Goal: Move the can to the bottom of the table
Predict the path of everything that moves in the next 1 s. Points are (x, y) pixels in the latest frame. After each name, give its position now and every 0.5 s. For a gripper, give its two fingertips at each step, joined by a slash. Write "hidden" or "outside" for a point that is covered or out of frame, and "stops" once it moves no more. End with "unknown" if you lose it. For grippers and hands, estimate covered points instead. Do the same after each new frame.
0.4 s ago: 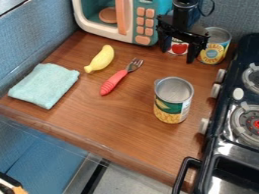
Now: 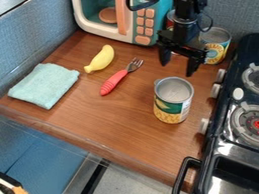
green and yellow corn can: (173, 100) (173, 100) (155, 112)
black robot gripper: (163, 65)/(189, 76) (174, 84)/(198, 98) (155, 94)/(178, 107)

